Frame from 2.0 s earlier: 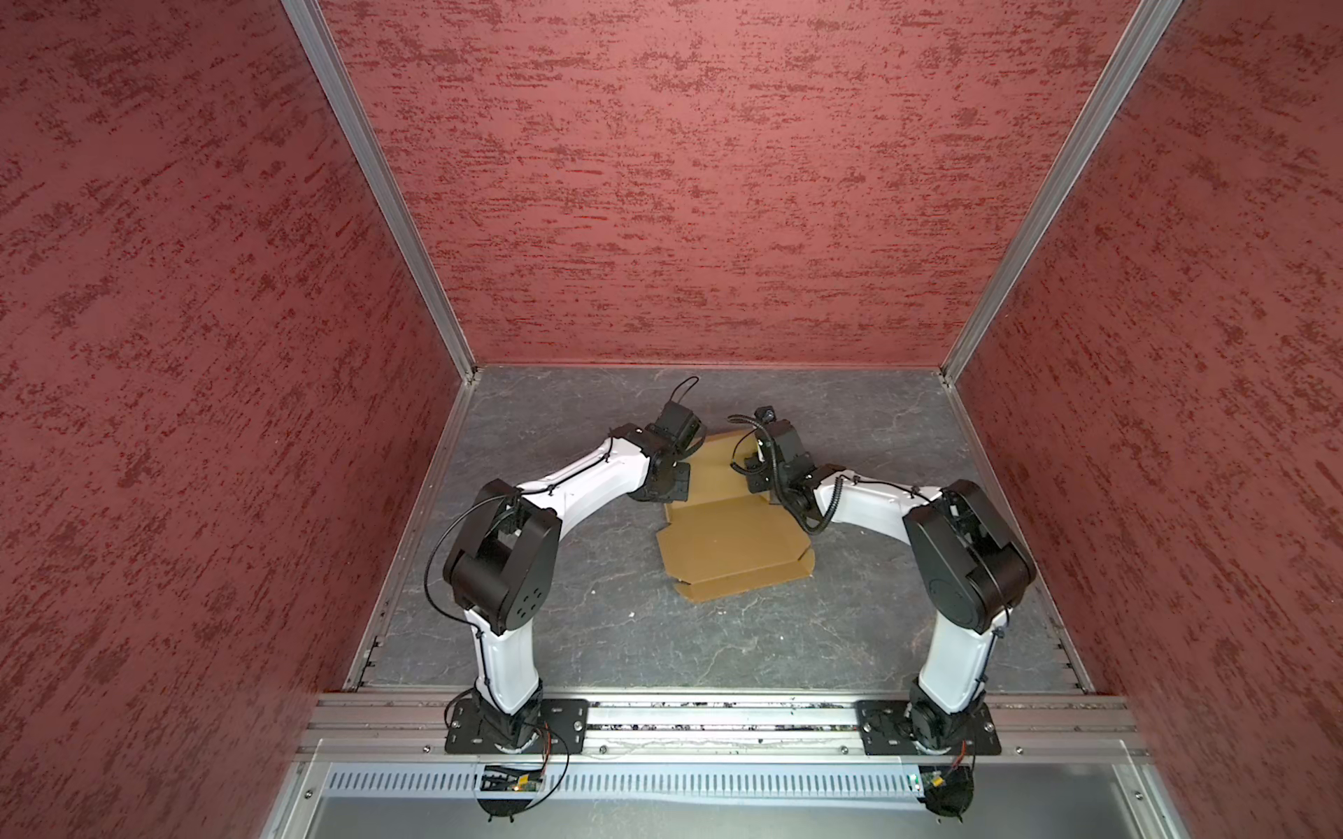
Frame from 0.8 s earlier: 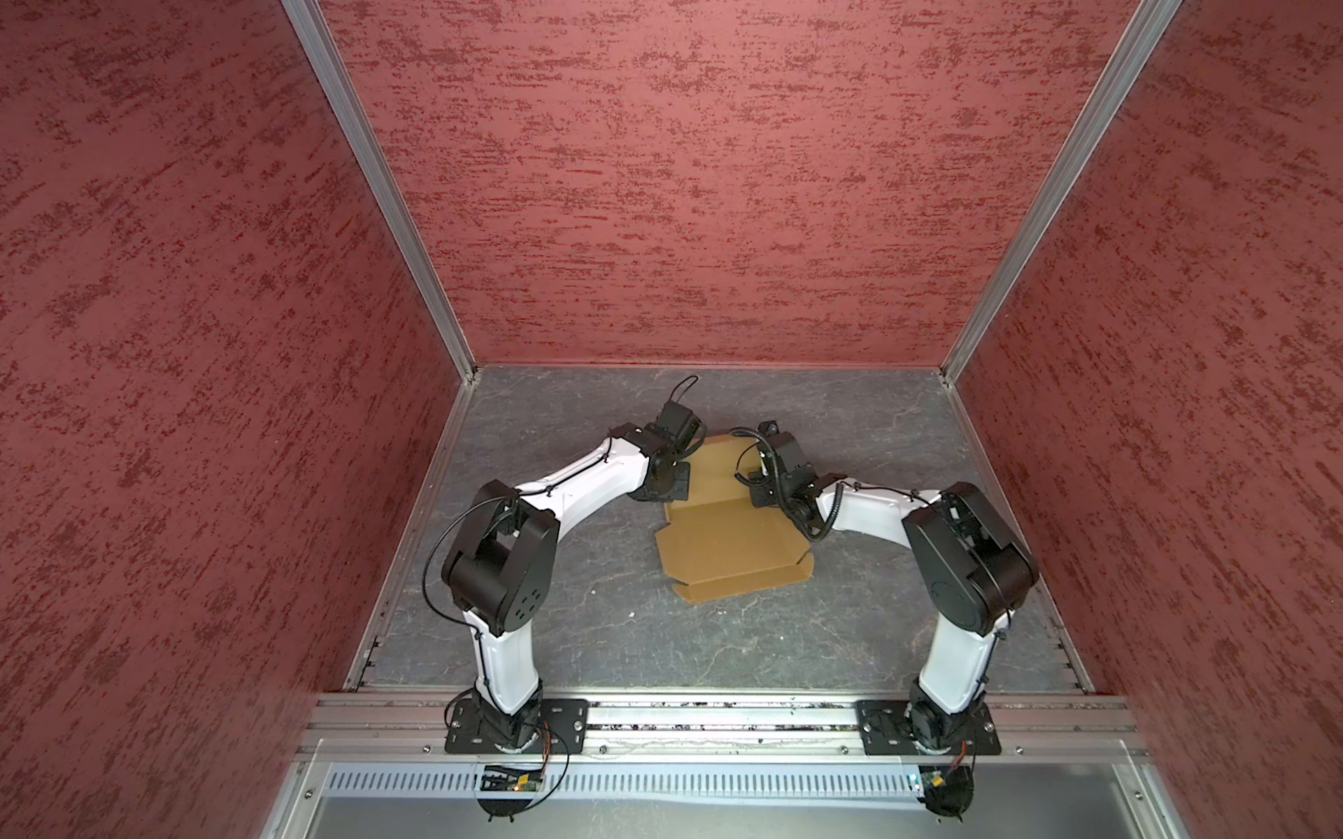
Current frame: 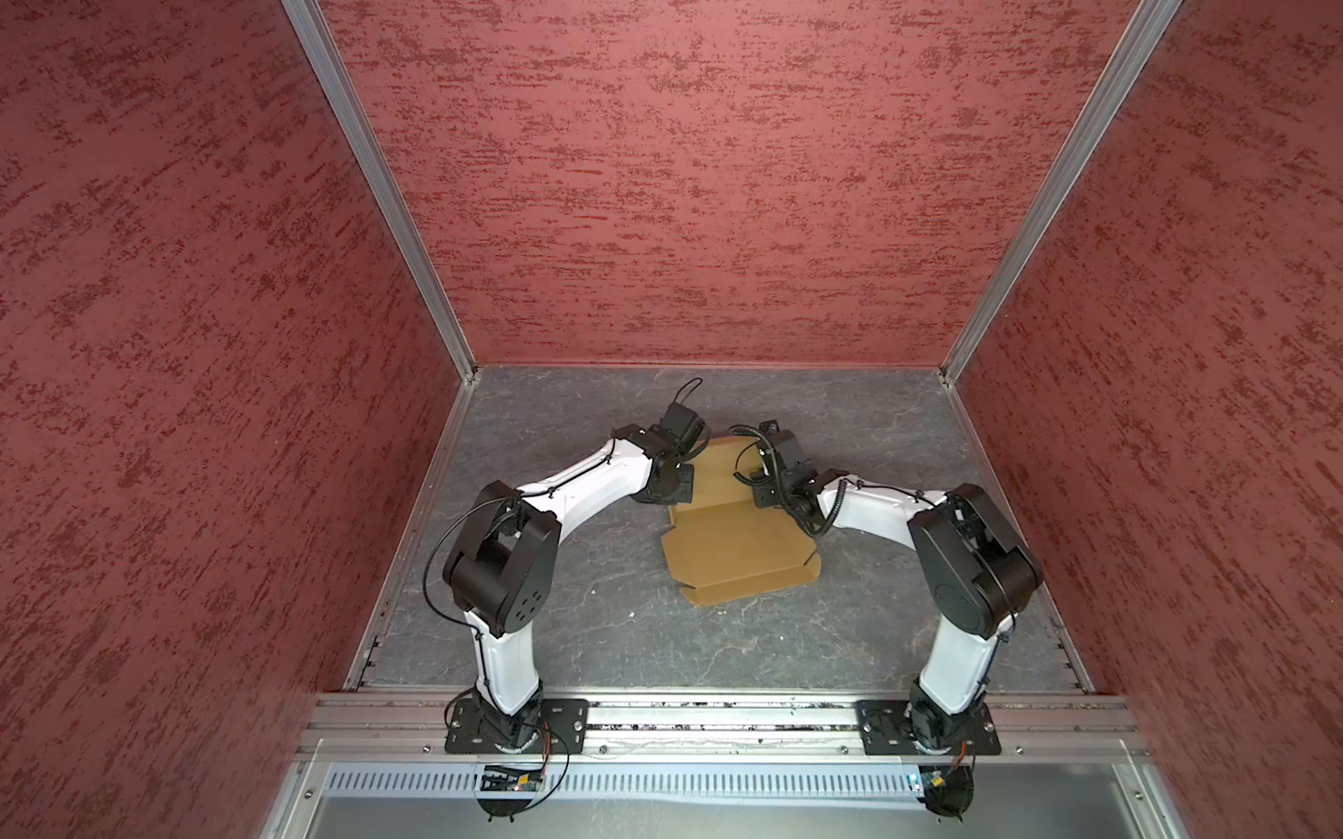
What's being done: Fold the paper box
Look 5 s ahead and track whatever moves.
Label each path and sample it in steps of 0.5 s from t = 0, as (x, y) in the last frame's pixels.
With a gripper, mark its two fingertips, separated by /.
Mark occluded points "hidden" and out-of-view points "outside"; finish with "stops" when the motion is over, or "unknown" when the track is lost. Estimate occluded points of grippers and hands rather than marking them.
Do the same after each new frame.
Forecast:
robot's right gripper: (763, 480)/(771, 478) (767, 482)/(776, 480) (770, 471)/(781, 470) (776, 461)/(777, 461) (772, 455)/(773, 455) (771, 457)/(774, 457) (772, 458)/(781, 457) (781, 457)/(792, 456) (781, 449)/(798, 448) (782, 442)/(795, 442) (785, 435)/(792, 435)

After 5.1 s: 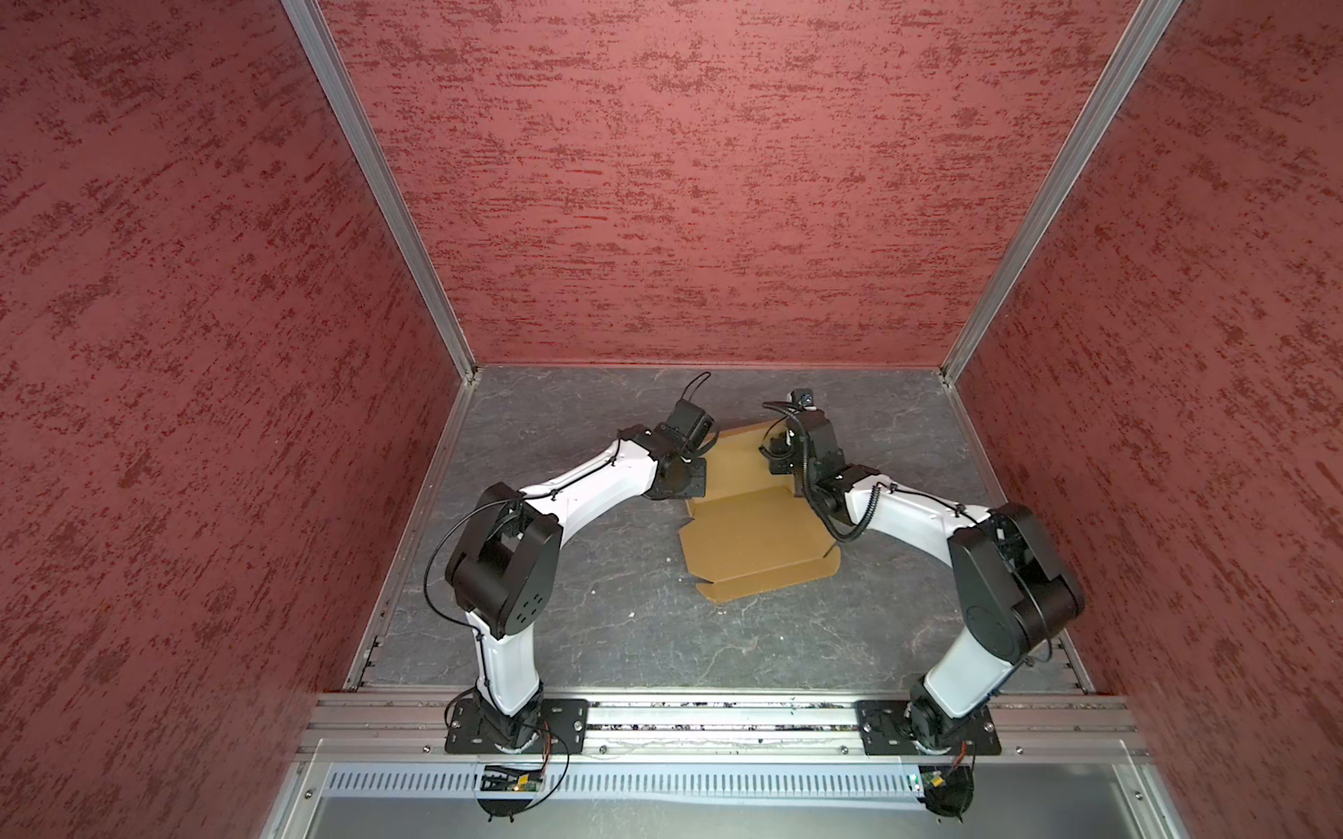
brown cardboard box: (753, 516) (749, 516) (749, 519) (748, 522) (740, 523) (731, 524) (723, 522) (715, 522) stops
robot's left gripper: (684, 486)/(685, 486) (686, 482)/(687, 483) (686, 487)/(688, 487) (682, 488)/(683, 489) (674, 489)/(676, 489) (672, 488)/(673, 488) (668, 486)/(669, 486) (663, 491)/(664, 492) (654, 508)/(656, 509) (646, 510)/(661, 514) (637, 462)/(664, 466)

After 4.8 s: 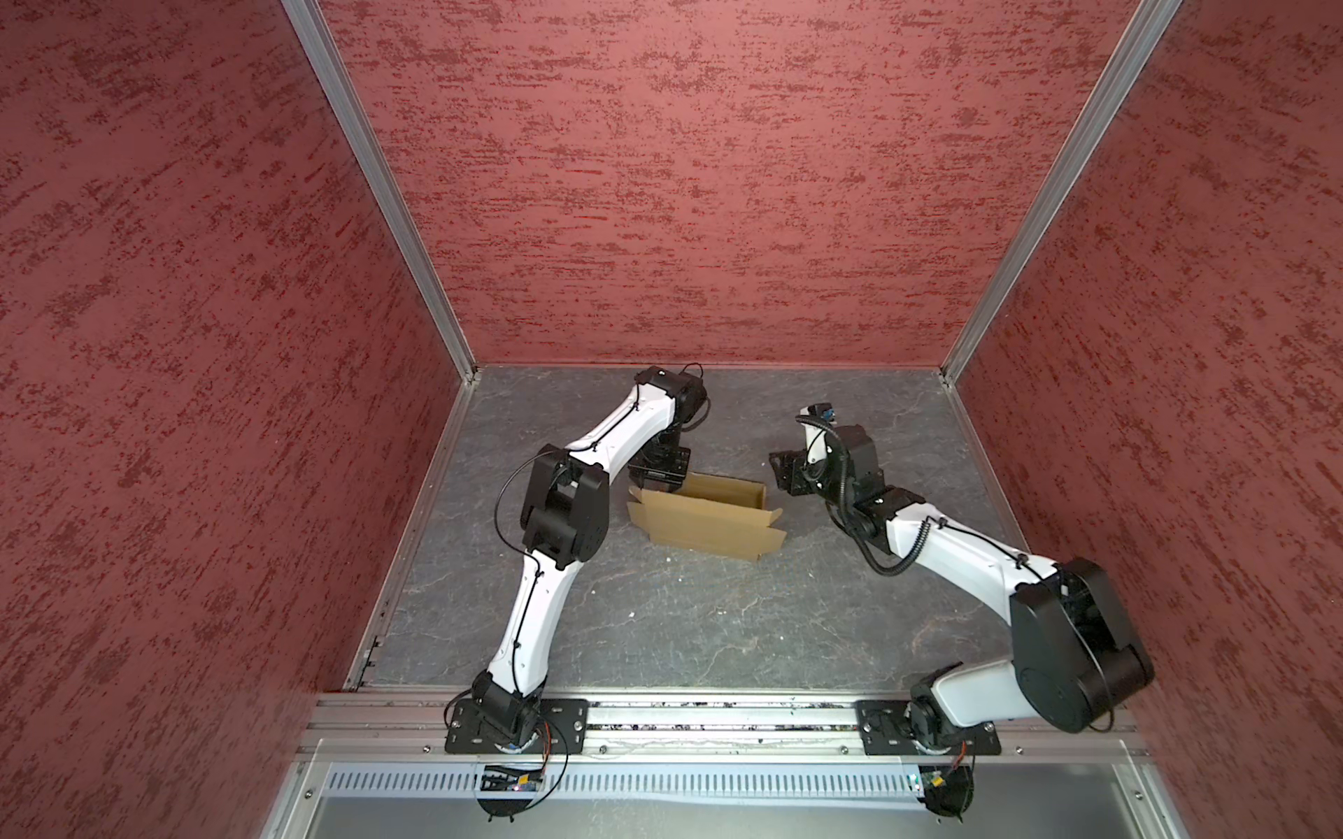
robot's left gripper: (642, 486)/(666, 491) (609, 435)/(638, 437) (591, 504)/(604, 503) (658, 537)/(666, 536) (663, 512)/(670, 510) (664, 486)/(671, 484) (686, 460)/(692, 459) (703, 439)/(710, 438) (713, 415)/(721, 414) (697, 431)/(705, 430) (700, 450)/(705, 450)
robot's right gripper: (773, 456)/(804, 453) (778, 456)/(808, 455) (765, 463)/(787, 460) (753, 467)/(772, 462) (744, 478)/(761, 472) (732, 489)/(747, 484) (716, 502)/(731, 496) (705, 507)/(718, 501) (695, 506)/(709, 501) (693, 503)/(708, 500) (672, 513)/(685, 508)

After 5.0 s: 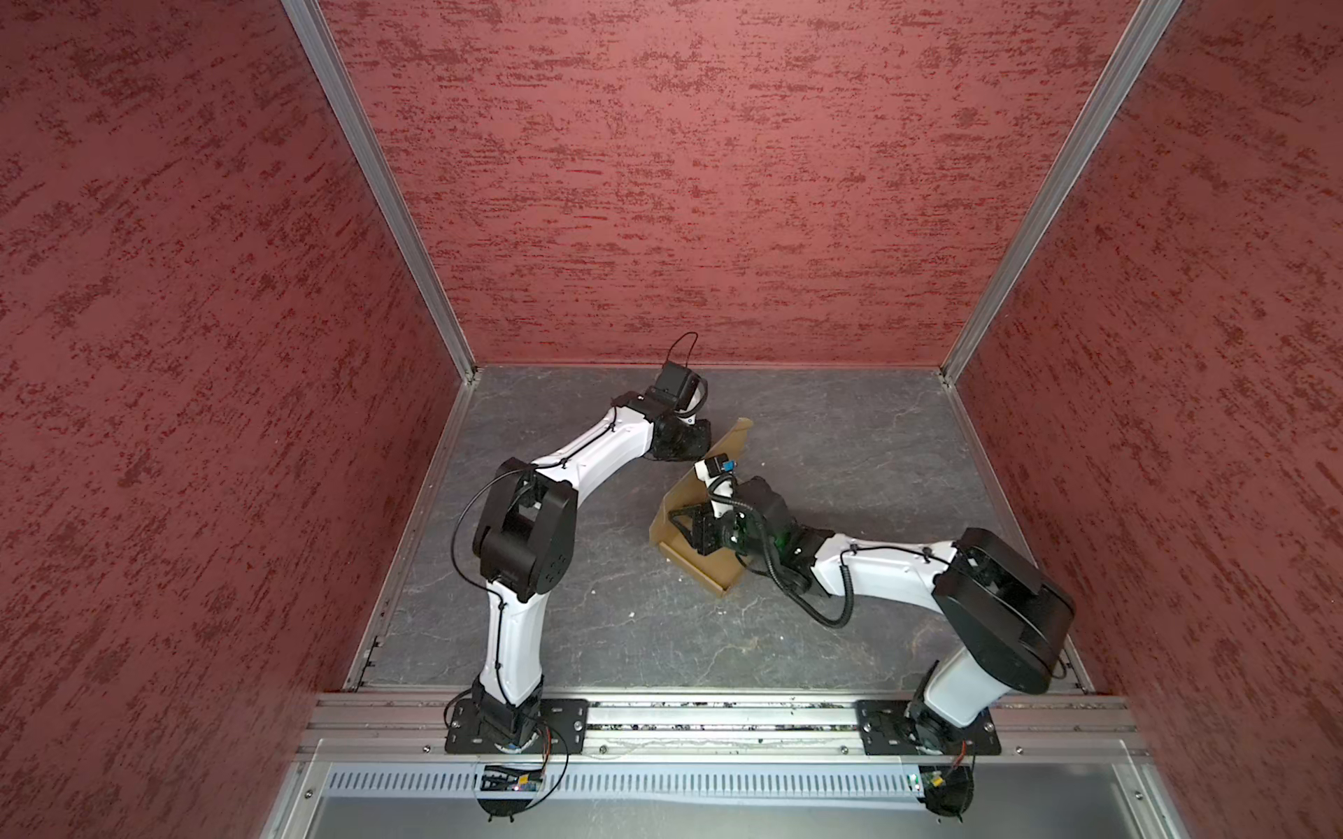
robot's left gripper: (700, 450)/(705, 450) (734, 433)/(738, 434) (677, 403)/(691, 402) (618, 460)/(640, 459) (592, 526)/(617, 524) (618, 514)/(642, 516) (615, 484)/(639, 486) (634, 485)/(651, 488) (641, 485)/(646, 486) stops
robot's right gripper: (672, 513)/(685, 508) (655, 502)/(669, 498) (678, 489)/(697, 483) (740, 482)/(764, 476) (731, 483)/(754, 476) (725, 477)/(748, 470) (724, 478)/(747, 471) (720, 477)/(743, 469) (721, 477)/(747, 469) (783, 453)/(813, 448) (772, 464)/(797, 455)

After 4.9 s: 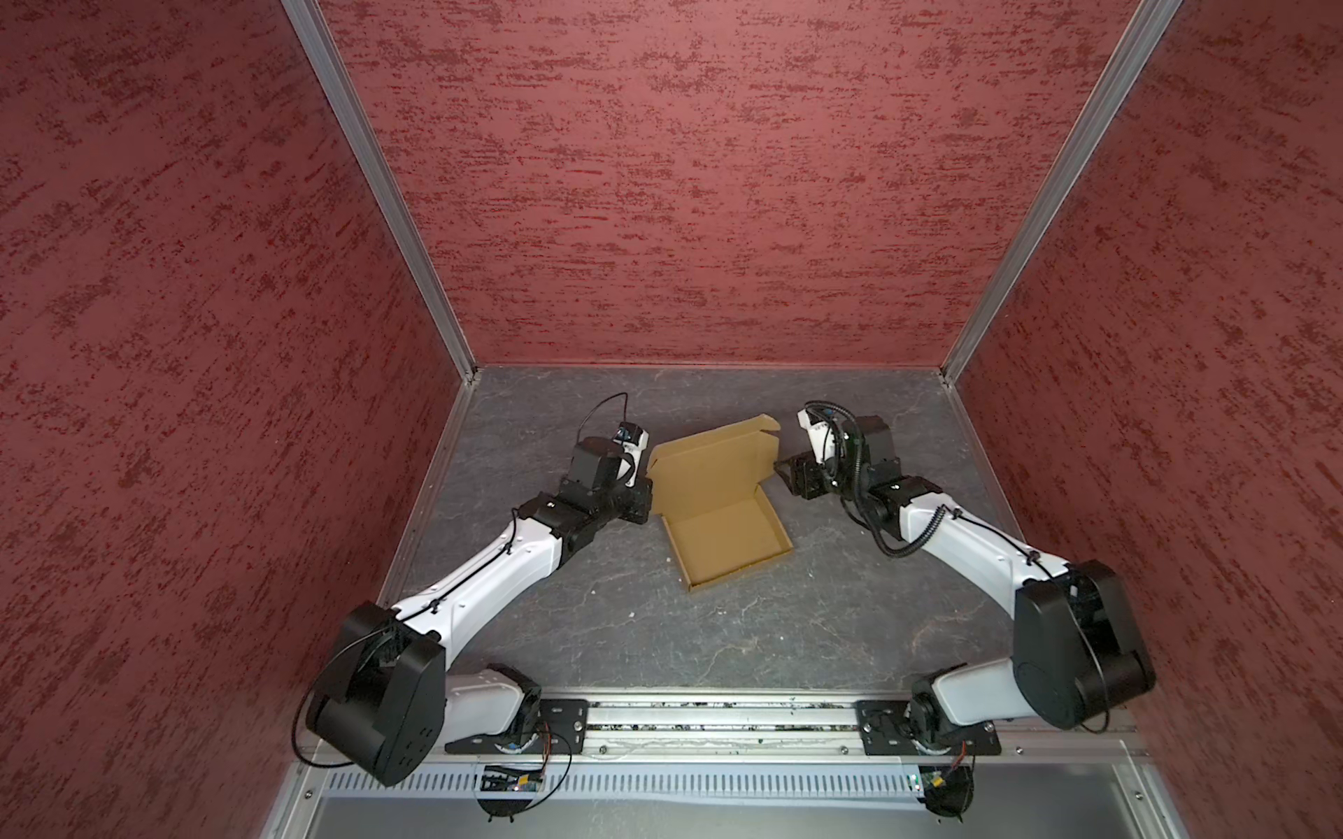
robot's left gripper: (646, 483)/(650, 484) (648, 484)/(651, 485) (647, 482)/(651, 483) (649, 481)/(651, 482) (650, 482)/(652, 482) (652, 480)/(655, 481) (658, 470)/(660, 471) (659, 463)/(661, 464) stops
robot's right gripper: (776, 465)/(801, 457) (766, 448)/(791, 438) (762, 451)/(786, 440) (767, 446)/(791, 433) (770, 447)/(789, 430) (764, 439)/(780, 424) (765, 435)/(775, 426) (761, 433)/(767, 429) (770, 434)/(771, 434) (768, 450)/(769, 450) (767, 461)/(769, 460)

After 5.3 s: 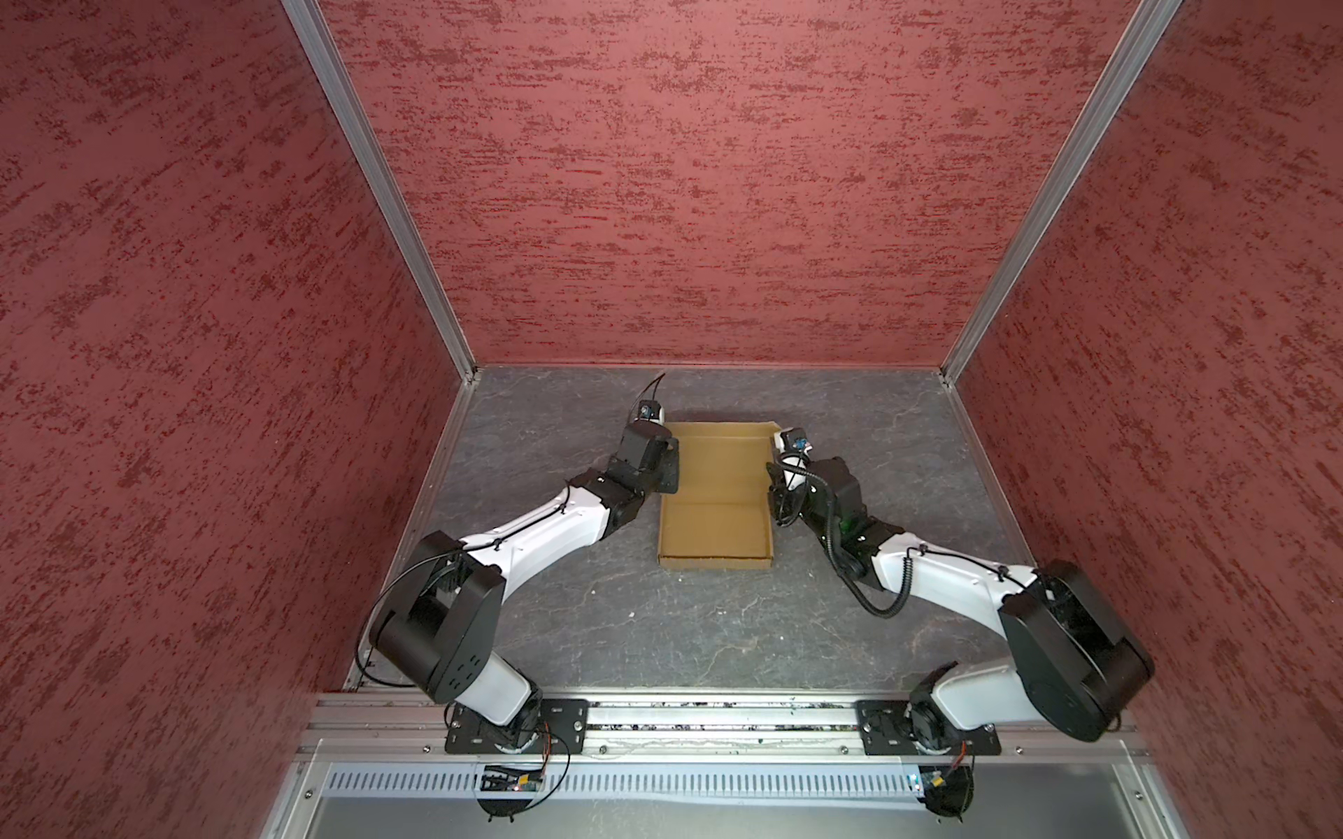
brown cardboard box: (718, 493) (719, 499) (723, 509) (726, 518) (728, 526) stops
robot's left gripper: (663, 456)/(663, 456) (662, 465)/(663, 465) (667, 474)/(668, 474) (669, 484)/(669, 484) (669, 492)/(670, 492) (671, 502)/(671, 502) stops
robot's right gripper: (767, 467)/(770, 465) (763, 476)/(768, 474) (767, 499)/(773, 497) (771, 509)/(775, 507) (776, 516)/(780, 514) (778, 519)/(782, 518) (780, 523)/(784, 522) (793, 516)/(812, 511) (780, 514)/(797, 507) (774, 506)/(783, 502) (772, 503)/(782, 499)

